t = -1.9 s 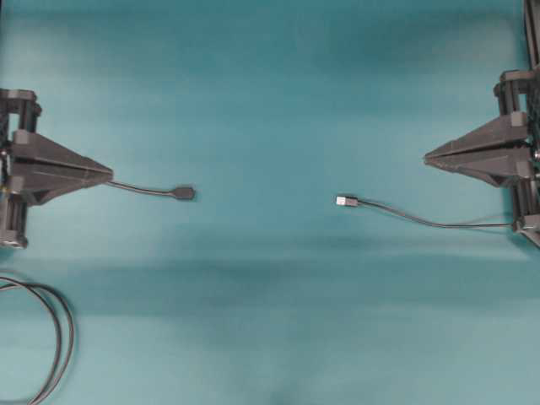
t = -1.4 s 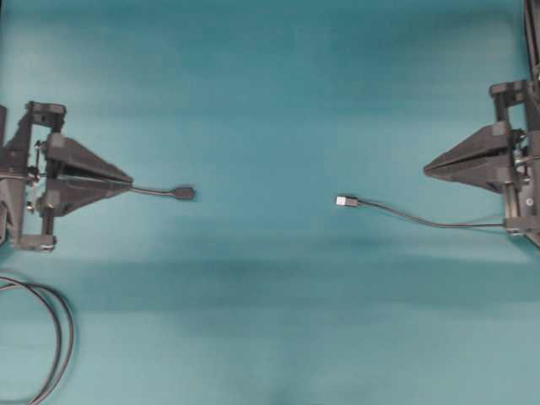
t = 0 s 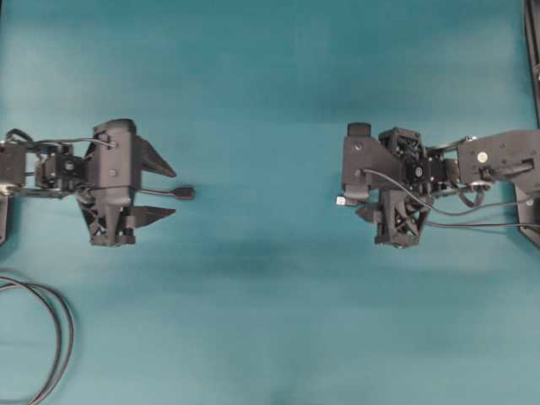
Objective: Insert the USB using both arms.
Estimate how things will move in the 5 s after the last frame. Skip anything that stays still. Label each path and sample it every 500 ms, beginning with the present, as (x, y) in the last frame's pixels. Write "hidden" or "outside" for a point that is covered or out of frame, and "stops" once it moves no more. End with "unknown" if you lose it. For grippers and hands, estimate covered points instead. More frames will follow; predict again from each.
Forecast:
black USB socket cable end: (182, 193) (182, 193) (182, 193) (182, 193) (182, 193) (182, 193) (182, 194) (183, 195) (184, 196) (185, 195) (187, 183)
silver-tipped USB plug cable end: (348, 201) hidden hidden hidden hidden hidden hidden hidden hidden (351, 203) (353, 190)
robot's left gripper: (162, 191) (167, 192) (164, 190) (163, 191) (175, 193) (174, 194) (176, 193) (179, 194) (180, 194) (179, 191) (183, 173)
robot's right gripper: (361, 197) (359, 195) (354, 196) (361, 202) (360, 202) (359, 202) (358, 203) (357, 205) (358, 209) (360, 203) (363, 193)

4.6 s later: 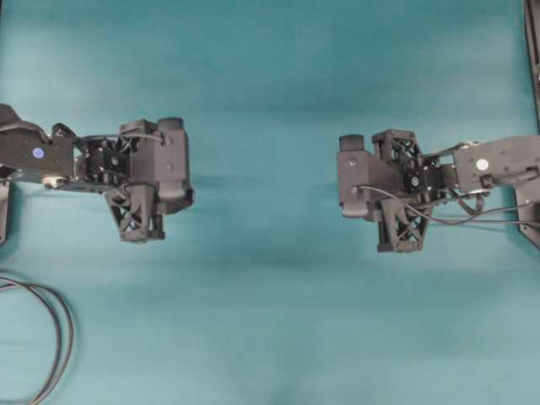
black USB socket cable end: (185, 194) (185, 179) (176, 162) (195, 161) (216, 142) (232, 157) (256, 157) (270, 157) (272, 159) (276, 158) (278, 158)
silver-tipped USB plug cable end: (351, 203) (352, 185) (348, 154) (351, 133) (364, 117) (345, 123) (329, 125) (320, 133) (313, 139) (307, 144) (303, 144)
robot's left gripper: (179, 189) (180, 168) (169, 145) (188, 149) (212, 124) (227, 136) (255, 137) (269, 137) (270, 141) (276, 141) (277, 142)
robot's right gripper: (362, 201) (362, 191) (359, 154) (361, 133) (379, 126) (358, 132) (344, 133) (337, 140) (331, 144) (324, 148) (320, 150)

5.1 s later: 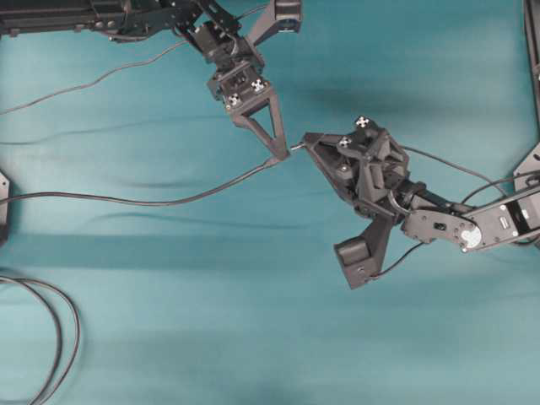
black USB socket cable end: (278, 159) (278, 158) (278, 161) (278, 164) (277, 164) (278, 161) (275, 163) (273, 181) hidden hidden hidden
silver-tipped USB plug cable end: (302, 144) (300, 146) (298, 151) (296, 154) (294, 154) (296, 152) (292, 156) (292, 177) (295, 184) (299, 191) (301, 196)
robot's left gripper: (277, 141) (279, 139) (278, 143) (286, 141) (284, 141) (286, 141) (275, 147) (281, 168) (282, 174) (295, 178) (291, 191)
robot's right gripper: (320, 150) (317, 154) (311, 161) (304, 164) (305, 165) (308, 162) (336, 159) (375, 171) (413, 140) (421, 141) (431, 135)

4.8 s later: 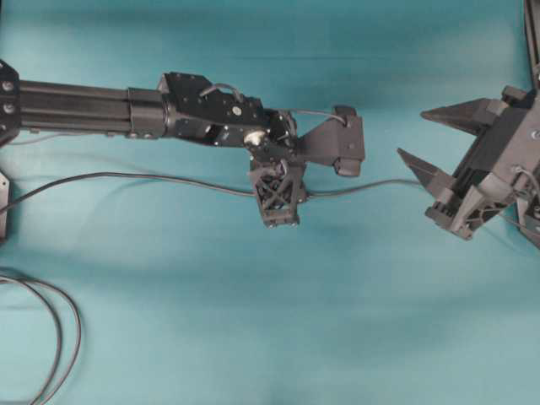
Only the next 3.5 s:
robot's left gripper: (293, 188) (294, 189) (256, 173) (218, 154) (140, 172) (98, 173) (93, 169) (76, 172)
robot's right gripper: (427, 138) (429, 140) (418, 149) (414, 140) (420, 155) (424, 160) (430, 171) (436, 176)

